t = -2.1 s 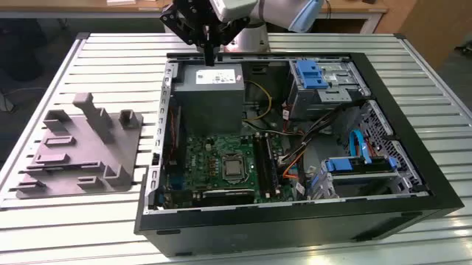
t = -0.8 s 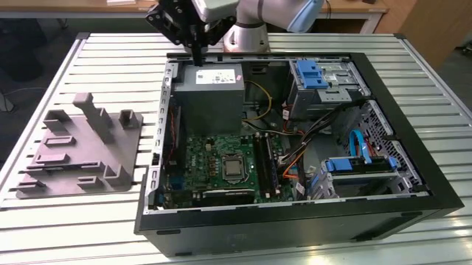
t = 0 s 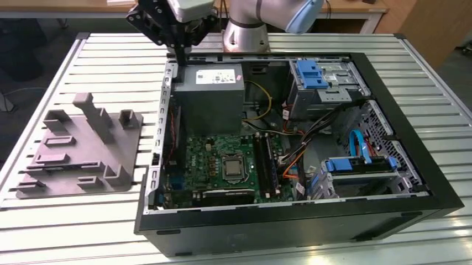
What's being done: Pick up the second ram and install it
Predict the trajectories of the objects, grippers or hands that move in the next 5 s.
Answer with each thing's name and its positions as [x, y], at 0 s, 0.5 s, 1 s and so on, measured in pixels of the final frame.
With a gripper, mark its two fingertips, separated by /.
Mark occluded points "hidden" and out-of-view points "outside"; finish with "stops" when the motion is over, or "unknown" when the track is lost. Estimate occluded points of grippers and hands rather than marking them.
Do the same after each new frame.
gripper: [185, 68]/[185, 68] [179, 68]/[179, 68] [174, 69]/[174, 69] [172, 69]/[172, 69] [170, 69]/[170, 69] [168, 69]/[167, 69] [165, 70]/[165, 70] [163, 70]/[163, 70] [161, 70]/[161, 70] [158, 70]/[158, 70] [157, 71]/[156, 71]

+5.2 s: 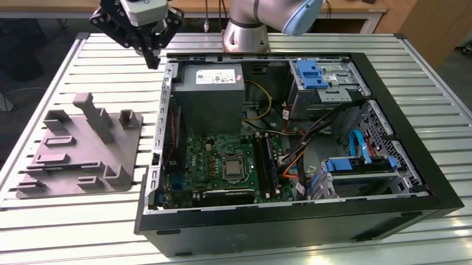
gripper: [156, 71]/[156, 71] [154, 72]/[154, 72] [151, 74]/[151, 74] [149, 75]/[149, 75] [145, 78]/[144, 78] [137, 83]/[137, 83] [125, 88]/[125, 88] [114, 94]/[114, 94] [107, 98]/[106, 98] [101, 102]/[101, 102] [99, 105]/[99, 105]

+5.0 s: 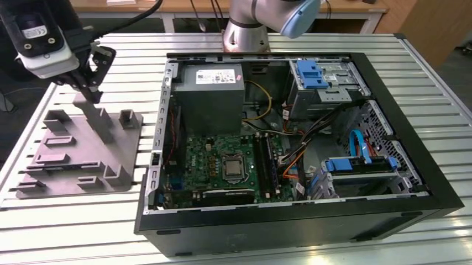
gripper: [99, 105]/[99, 105] [98, 109]/[98, 109] [97, 112]/[96, 112] [94, 114]/[94, 114] [93, 116]/[93, 116] [91, 118]/[91, 118] [89, 120]/[89, 120] [88, 122]/[88, 122] [87, 124]/[87, 124] [86, 126]/[86, 126] [85, 128]/[85, 128]

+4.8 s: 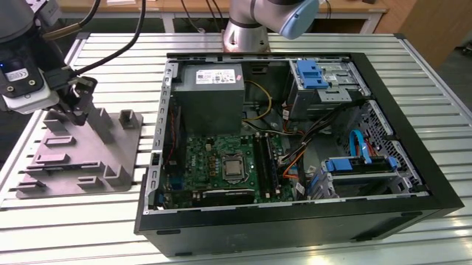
gripper: [85, 127]/[85, 127] [84, 129]/[84, 129] [82, 131]/[82, 131] [81, 133]/[80, 133] [80, 134]/[79, 134] [81, 137]/[81, 137] [82, 139]/[82, 139] [84, 141]/[83, 141] [85, 144]/[85, 144] [86, 147]/[86, 147] [83, 151]/[83, 151]

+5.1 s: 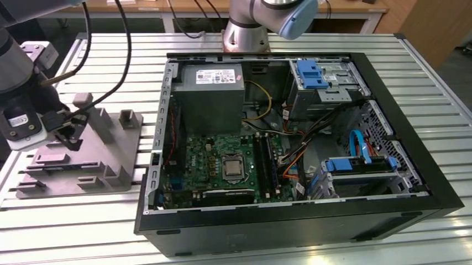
gripper: [81, 152]/[81, 152] [72, 160]/[72, 160] [70, 166]/[69, 166] stops

